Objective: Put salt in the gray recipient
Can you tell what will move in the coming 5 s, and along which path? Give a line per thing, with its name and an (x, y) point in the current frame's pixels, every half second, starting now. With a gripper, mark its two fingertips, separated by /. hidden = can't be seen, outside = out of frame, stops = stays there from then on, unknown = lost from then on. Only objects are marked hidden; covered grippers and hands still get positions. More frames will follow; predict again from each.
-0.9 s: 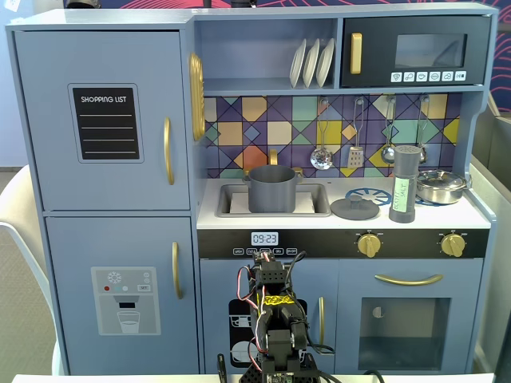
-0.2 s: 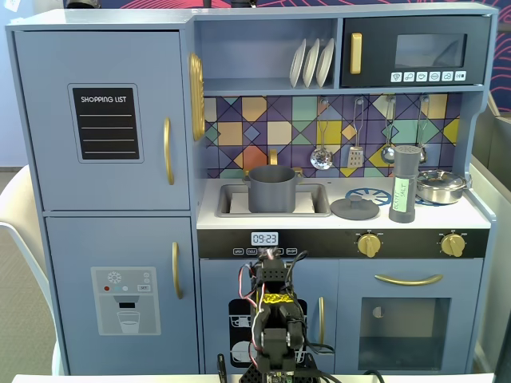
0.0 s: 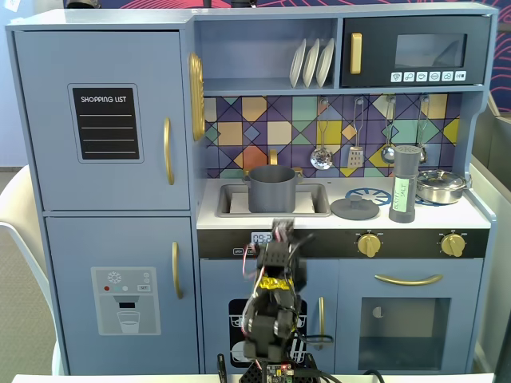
gray salt shaker with green label: (405, 184) (405, 184) (405, 184) (405, 184) (387, 165) (359, 134) (268, 129) (252, 132) (253, 140) stops
black robot gripper: (283, 247)/(291, 247) (373, 207)/(379, 207) (388, 191)/(408, 188) (397, 184)/(422, 182) (382, 161)/(406, 166) (353, 130)/(372, 144) (269, 119)/(267, 140) (259, 124)/(245, 140) (260, 131)/(246, 147) stops

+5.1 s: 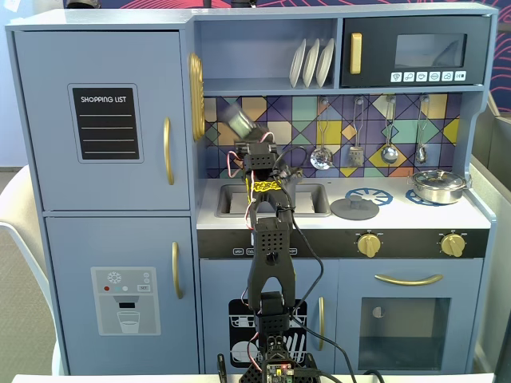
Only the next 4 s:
gray salt shaker with green label: (255, 139) (312, 126) (390, 140) (398, 164) (404, 176) (403, 182) stops
black robot gripper: (262, 131)/(247, 147) (314, 114)/(317, 138) (382, 139)/(407, 137) (390, 160)/(415, 157) (396, 172)/(422, 170) (396, 179)/(422, 176) (382, 191)/(399, 192) (300, 237)/(309, 237) (271, 266)/(277, 266)

